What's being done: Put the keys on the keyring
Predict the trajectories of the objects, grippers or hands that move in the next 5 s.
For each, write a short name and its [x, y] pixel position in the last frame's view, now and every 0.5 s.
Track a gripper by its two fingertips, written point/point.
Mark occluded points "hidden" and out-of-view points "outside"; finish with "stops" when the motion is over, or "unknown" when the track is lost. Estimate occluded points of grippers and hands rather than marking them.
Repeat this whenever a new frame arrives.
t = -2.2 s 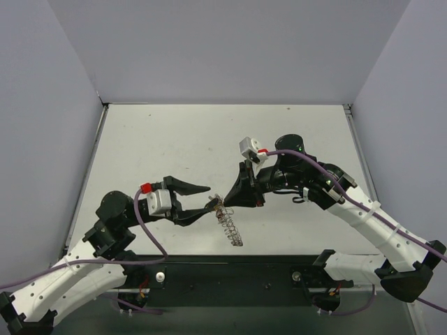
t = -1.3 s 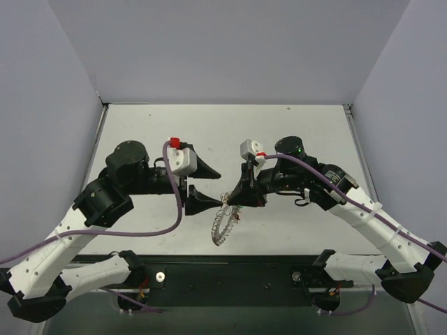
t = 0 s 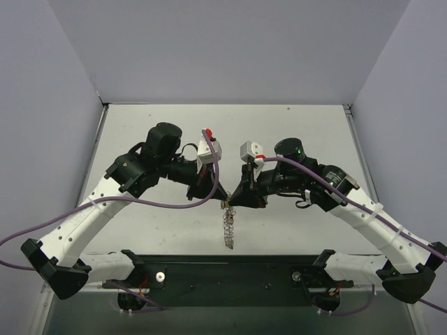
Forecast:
metal keyring disc with small rings and keys: [228, 221] [228, 221] [229, 222] [230, 223] [230, 222] [224, 223] [226, 218] [227, 199] [225, 192] [222, 188] [224, 183]
robot's left gripper: [227, 197]/[227, 197] [225, 198]/[225, 198] [224, 201]/[224, 201] [226, 203]/[226, 203] [228, 200]/[228, 205] [215, 186]/[216, 200] [218, 176]/[219, 191] [215, 159]/[217, 173] [218, 168]/[215, 182] [215, 162]/[214, 176] [222, 166]/[221, 173]
robot's right gripper: [229, 203]/[229, 200] [229, 203]/[229, 200] [229, 203]/[230, 200] [230, 204]/[231, 201] [230, 204]/[231, 201] [229, 205]/[229, 202] [229, 197]/[229, 194] [231, 176]/[232, 173] [233, 160]/[232, 157] [233, 162]/[232, 160] [228, 159]/[227, 157]

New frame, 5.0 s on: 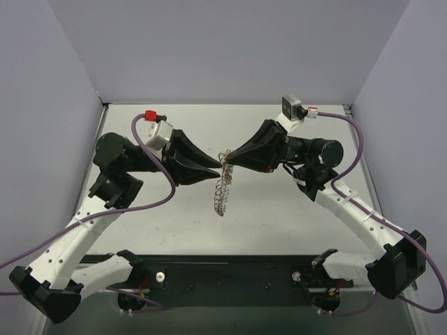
metal keyring disc with small rings and keys: [223, 183] [239, 187] [240, 179] [226, 191] [224, 197] [214, 189] [199, 183] [190, 201] [198, 212] stops
robot's left gripper: [222, 165]/[220, 173] [231, 174]/[231, 174] [233, 174]/[233, 177] [213, 168]/[217, 184] [202, 164]/[209, 180] [201, 163]/[208, 178] [198, 163]/[206, 177] [197, 164]/[204, 178] [197, 165]/[205, 179] [195, 163]/[206, 176] [201, 162]/[216, 174]
robot's right gripper: [228, 159]/[227, 157] [228, 159]/[227, 157] [228, 158]/[227, 155] [228, 164]/[227, 161] [226, 174]/[225, 172] [214, 167]/[214, 166] [189, 164]/[190, 163] [200, 207]/[201, 206] [207, 212]/[212, 205] [218, 192]/[229, 179] [229, 182]/[244, 169]

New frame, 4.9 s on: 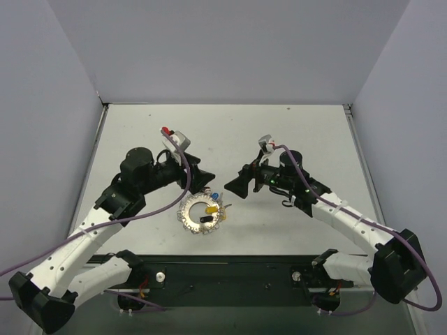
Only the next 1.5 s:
robot's left gripper: [200, 161]/[214, 175] [194, 169]/[210, 170] [162, 174]/[179, 167] [137, 181]/[154, 170]
robot's right gripper: [225, 185]/[239, 172] [257, 166]/[276, 164] [285, 161]/[306, 169] [287, 166]/[311, 173]

